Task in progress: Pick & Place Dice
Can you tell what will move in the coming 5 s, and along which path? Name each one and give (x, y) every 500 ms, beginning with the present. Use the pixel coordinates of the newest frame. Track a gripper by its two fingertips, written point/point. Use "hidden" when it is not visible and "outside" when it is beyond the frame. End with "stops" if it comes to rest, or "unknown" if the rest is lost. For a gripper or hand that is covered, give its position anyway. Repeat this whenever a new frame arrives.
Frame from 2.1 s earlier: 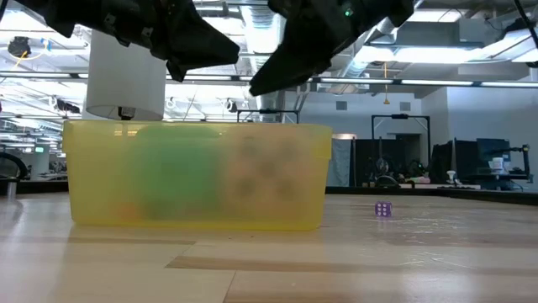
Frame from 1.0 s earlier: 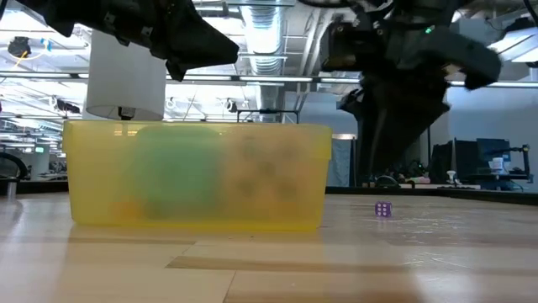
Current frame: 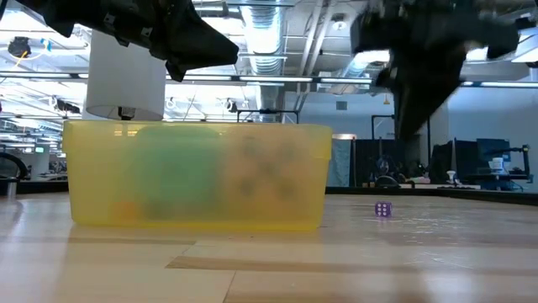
robot's right gripper: (402, 146)/(401, 146) (393, 111)/(393, 111) (390, 101)/(390, 102) (385, 78)/(384, 79) (384, 80)/(383, 80) (384, 80)/(383, 81) (383, 80)/(383, 80) (386, 76)/(378, 84) (390, 72)/(375, 88) (390, 74)/(375, 89) (381, 130)/(368, 137)

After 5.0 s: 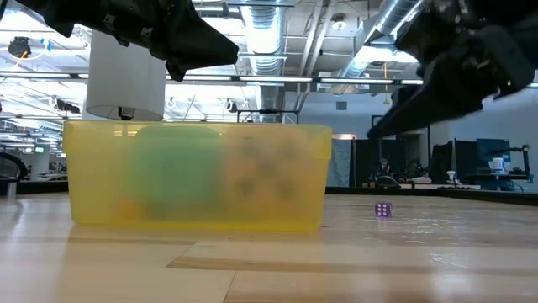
small purple die: (383, 209) (383, 209) (383, 209) (383, 209) (381, 209) hidden hidden hidden hidden (178, 214) (178, 214)
robot's right gripper: (381, 130)/(368, 137) (382, 197)/(368, 197) (384, 217)/(367, 214) (385, 218)/(368, 214) (381, 218)/(372, 216) (380, 218)/(375, 217) (349, 124)/(346, 128) (275, 65)/(275, 69) (214, 87)/(216, 91) (228, 97)/(229, 103) (280, 80)/(279, 80)

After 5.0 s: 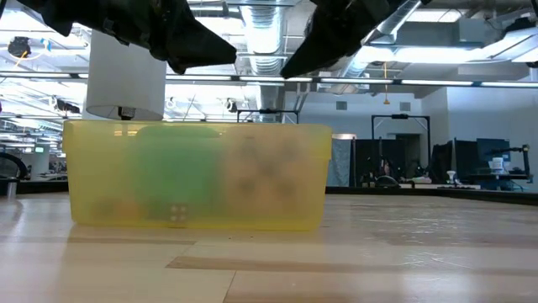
robot's left gripper: (236, 57)/(236, 52) (200, 68)/(198, 65) (168, 66)/(165, 63) (153, 65)/(148, 62) (146, 65)/(141, 63) (145, 62)/(141, 60) (146, 62)/(141, 60) (146, 62)/(141, 60) (146, 63)/(142, 61) (144, 73)/(138, 72) (136, 66)/(127, 63)
robot's right gripper: (282, 78)/(281, 78) (331, 76)/(331, 76) (372, 64)/(372, 64) (401, 62)/(401, 62) (424, 52)/(424, 52) (450, 22)/(450, 23) (435, 33)/(435, 33) (432, 67)/(432, 67) stops

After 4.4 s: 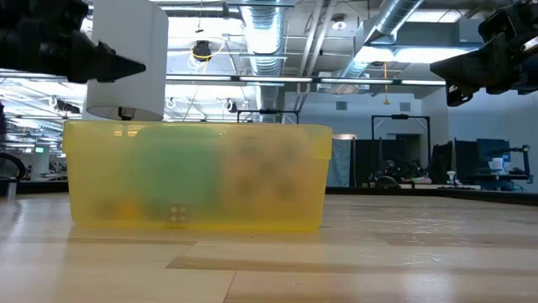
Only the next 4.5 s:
robot's left gripper: (146, 65)/(141, 64) (137, 62)/(130, 60) (144, 82)/(137, 80) (148, 86)/(144, 85) stops

